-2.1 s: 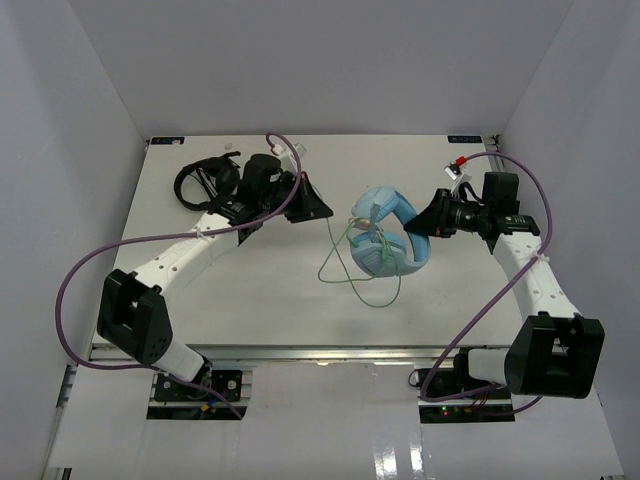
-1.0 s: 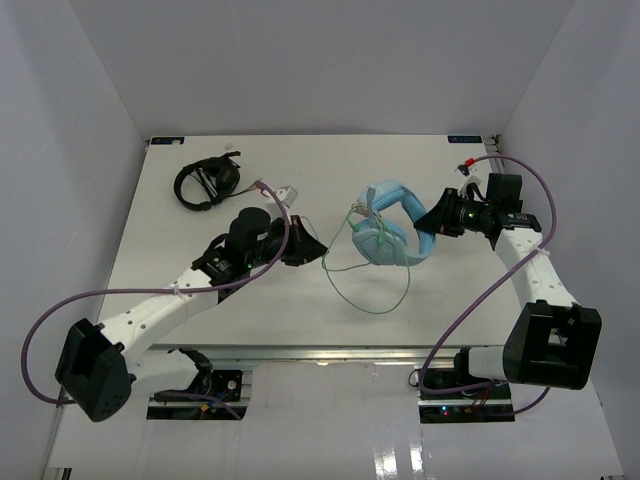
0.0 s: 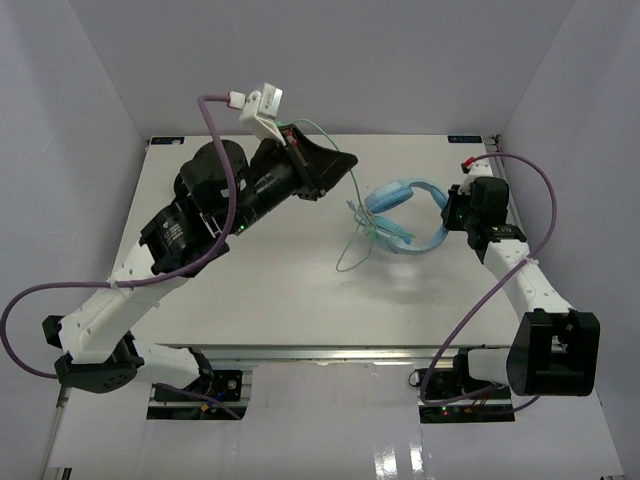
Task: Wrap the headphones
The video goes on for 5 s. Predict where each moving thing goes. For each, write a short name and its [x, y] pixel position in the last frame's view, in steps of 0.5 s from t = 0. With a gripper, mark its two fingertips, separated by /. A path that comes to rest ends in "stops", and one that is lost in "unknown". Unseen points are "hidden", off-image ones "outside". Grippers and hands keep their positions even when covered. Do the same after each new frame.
light blue headphones with green cable: [397, 217] [398, 238] [394, 255] [377, 282] [348, 310] [333, 311] [340, 277] [347, 243] [349, 239] [347, 243] [351, 235]
robot's left gripper: [356, 156]/[356, 156] [250, 74]/[250, 74] [210, 49]/[210, 49] [247, 69]/[247, 69] [268, 77]/[268, 77] [272, 31]/[272, 31] outside outside outside outside outside
robot's right gripper: [443, 212]/[446, 212] [441, 219]/[445, 217] [441, 216]/[444, 214] [388, 226]/[389, 223] [334, 264]/[335, 260] [335, 257]/[336, 253] [369, 221]/[371, 218] [379, 208]/[381, 206] [382, 210]/[385, 208] [378, 215]/[380, 213] [386, 210]/[389, 208]

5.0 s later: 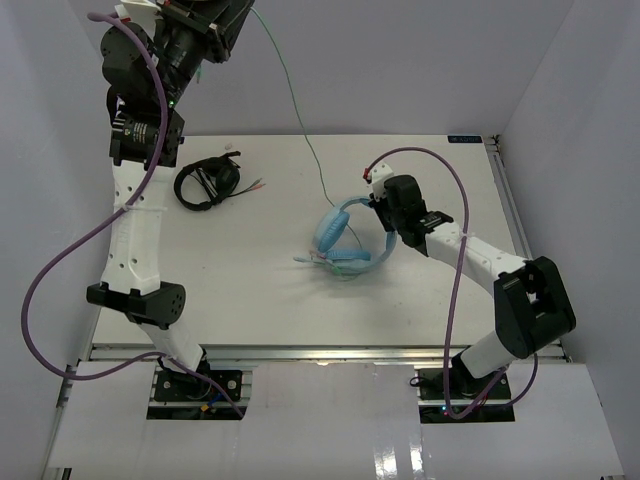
light blue headphones with green cable: [350, 238] [358, 200] [372, 167] [378, 153] [375, 148] [373, 148] [378, 134] [376, 184] [367, 233] [344, 265] [323, 252]
robot's left gripper: outside [266, 4]/[266, 4] [298, 86]/[298, 86] [275, 220]/[275, 220] [298, 246]/[298, 246] [337, 301]/[337, 301] [317, 296]/[317, 296] [285, 235]/[285, 235] [260, 198]/[260, 198] [260, 194]/[260, 194] [286, 187]/[286, 187]
robot's right gripper: [385, 212]/[388, 210] [394, 194]/[397, 193] [425, 163]/[428, 163] [425, 153]/[428, 154] [419, 156]/[422, 157] [415, 160]/[418, 161] [410, 147]/[413, 149] [396, 169]/[398, 169] [402, 215]/[404, 211] [369, 230]/[370, 226] [350, 214]/[352, 211]

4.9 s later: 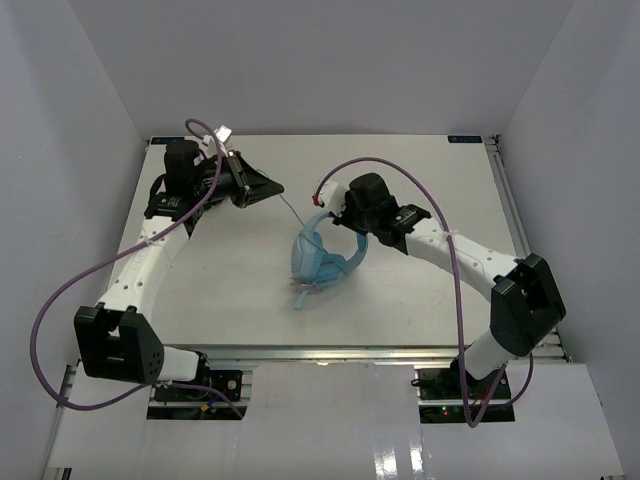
light blue headphones with green cable: [323, 255] [321, 230] [320, 216] [319, 217] [317, 214] [319, 217] [324, 225] [320, 226] [315, 226] stops
robot's left gripper: [281, 187]/[281, 187] [287, 197]/[287, 197] [303, 189]/[303, 189] [304, 190]/[304, 190] [317, 202]/[317, 202] [318, 208]/[318, 208] [327, 221]/[327, 221] [321, 227]/[321, 227] [314, 226]/[314, 226] [330, 228]/[330, 228] [324, 239]/[324, 239]
robot's right gripper: [351, 216]/[352, 213] [350, 190]/[352, 188] [359, 193]/[362, 192] [358, 199]/[361, 198] [358, 200]/[361, 198] [358, 203]/[361, 202] [360, 212]/[363, 211] [360, 218]/[363, 217] [352, 220]/[355, 219] stops

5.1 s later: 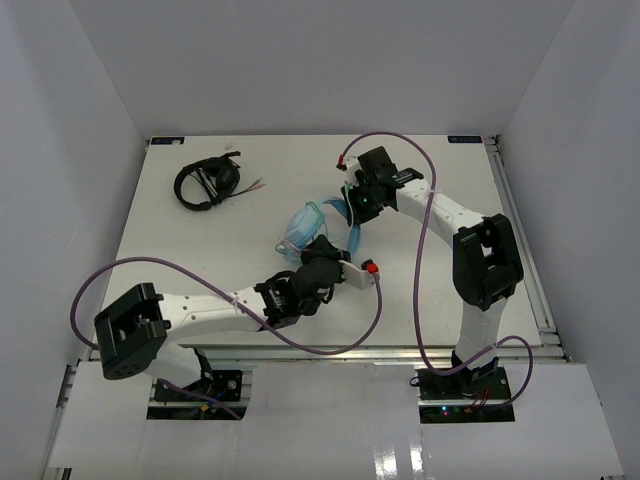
light blue headphones with green cable: [315, 231] [314, 230] [311, 227] [313, 229] [322, 232] [326, 220] [341, 217] [346, 219] [346, 225] stops
robot's left gripper: [324, 238]/[324, 238] [322, 235]/[322, 235] [322, 235]/[322, 235] [323, 244]/[323, 244] [329, 248]/[328, 249] [343, 248]/[340, 265] [333, 215]/[350, 253] [307, 242]/[333, 273] [287, 246]/[317, 272] [282, 250]/[313, 273] [270, 255]/[300, 272]
robot's right gripper: [349, 222]/[352, 221] [345, 221]/[348, 219] [335, 218]/[337, 216] [336, 217]/[338, 215] [350, 215]/[352, 213] [358, 209]/[361, 207] [375, 209]/[378, 208] [380, 213]/[383, 212] [373, 213]/[385, 209] [382, 203]/[408, 195] [404, 214]/[434, 200]

